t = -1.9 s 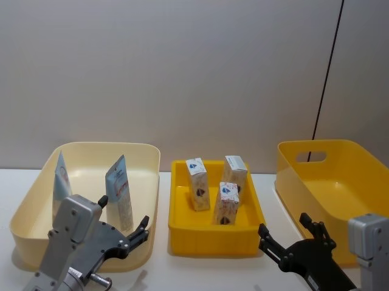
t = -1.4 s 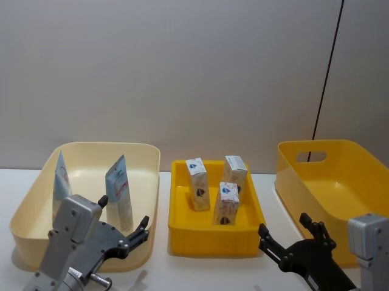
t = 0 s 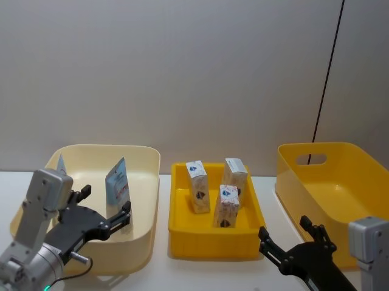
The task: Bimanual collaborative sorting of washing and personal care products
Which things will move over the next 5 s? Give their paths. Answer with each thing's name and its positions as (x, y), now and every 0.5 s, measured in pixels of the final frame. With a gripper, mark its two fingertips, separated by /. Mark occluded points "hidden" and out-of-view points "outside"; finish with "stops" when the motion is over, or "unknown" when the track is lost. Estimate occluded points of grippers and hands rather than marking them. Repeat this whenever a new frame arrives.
blue and white tube: (120, 198) (120, 198) (120, 198) (121, 197) (124, 190) (129, 174) (133, 158) (168, 162) (202, 166) (215, 169) (221, 172)
left gripper: (88, 187)/(128, 204) (91, 183)/(129, 196) (101, 178)/(137, 190) (112, 181)/(134, 186) (123, 175)/(131, 177) (127, 156)/(135, 159) (131, 138)/(140, 141) (166, 142)/(175, 145) (202, 145)/(210, 149) (216, 148)/(224, 153) (221, 151)/(229, 155)
right gripper: (263, 229)/(304, 218) (263, 229)/(304, 218) (263, 229)/(304, 218) (263, 229)/(304, 218) (263, 229)/(304, 218) (263, 229)/(304, 218) (263, 229)/(304, 218) (262, 229)/(304, 218) (262, 229)/(304, 218) (261, 228)/(302, 216) (250, 226)/(289, 211)

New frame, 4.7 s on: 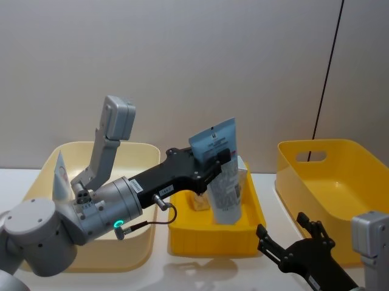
blue and white tube: (219, 171) (222, 172) (223, 172) (223, 174) (223, 175) (224, 174) (240, 169) (281, 156) (334, 138) (377, 128) (379, 146)
left gripper: (220, 150)/(228, 154) (222, 152)/(230, 156) (223, 152)/(231, 156) (224, 153)/(232, 157) (224, 154)/(232, 158) (218, 151)/(235, 161) (211, 145)/(241, 166) stops
right gripper: (260, 227)/(301, 215) (244, 225)/(281, 209) (227, 215)/(264, 198) (214, 208)/(251, 192) (207, 205)/(241, 192) (209, 202)/(239, 194) (224, 195)/(254, 190) (263, 179)/(295, 176) (315, 159)/(347, 157) (358, 146)/(388, 145) (363, 165)/(388, 165)

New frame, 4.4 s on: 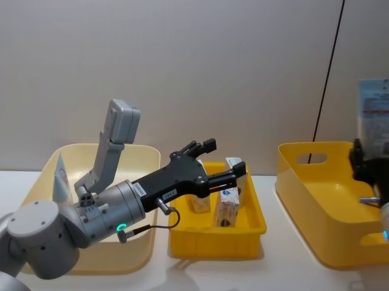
blue and white tube: (377, 124) (379, 142) (381, 161) (372, 195) (376, 198) (376, 199) (376, 200) (376, 201) stops
left gripper: (213, 144)/(243, 167) (213, 144)/(243, 167) (213, 144)/(243, 167) (213, 144)/(243, 167) (213, 142)/(243, 165) (213, 141)/(243, 165) (213, 142)/(243, 165) (209, 146)/(238, 169) (183, 165)/(216, 188) (153, 181)/(189, 204) (127, 192)/(166, 214)
right gripper: (357, 142)/(388, 141) (362, 162)/(388, 161) (367, 181)/(388, 180) (353, 188)/(388, 186) (349, 187)/(388, 186) (350, 178)/(388, 177) (355, 158)/(388, 157) (354, 145)/(386, 145) (321, 172)/(366, 170) (286, 204)/(329, 198) (273, 218)/(316, 209)

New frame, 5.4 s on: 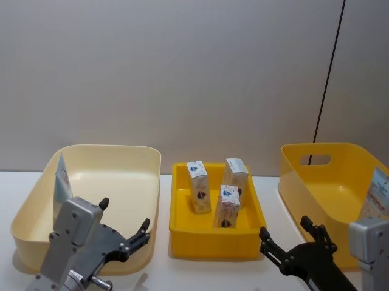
pink and white carton: (227, 206) (227, 206) (227, 206) (227, 206) (227, 206) (227, 206) (228, 199) (230, 192) (231, 185) (273, 165) (315, 145)
right gripper: (263, 229)/(305, 218) (261, 227)/(302, 216) (252, 214)/(293, 205) (236, 201)/(275, 192) (222, 198)/(261, 191) (210, 199)/(247, 194) (214, 191)/(248, 187) (218, 182)/(248, 179) (222, 174)/(248, 172) (265, 153)/(292, 152) (309, 132)/(337, 132)

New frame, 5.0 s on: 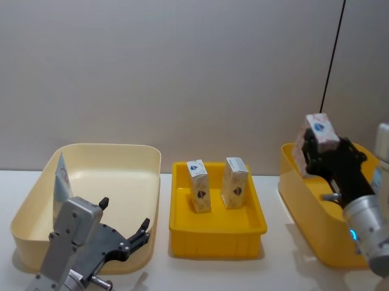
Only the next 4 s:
pink and white carton: (315, 145) (335, 159) (356, 172) (356, 192) (350, 212) (351, 218) stops
right gripper: (309, 132)/(337, 132) (328, 145)/(356, 146) (348, 158)/(376, 159) (349, 169)/(377, 170) (342, 174)/(378, 174) (334, 175)/(379, 174) (325, 174)/(371, 171) (297, 194)/(341, 188) (270, 219)/(313, 209)

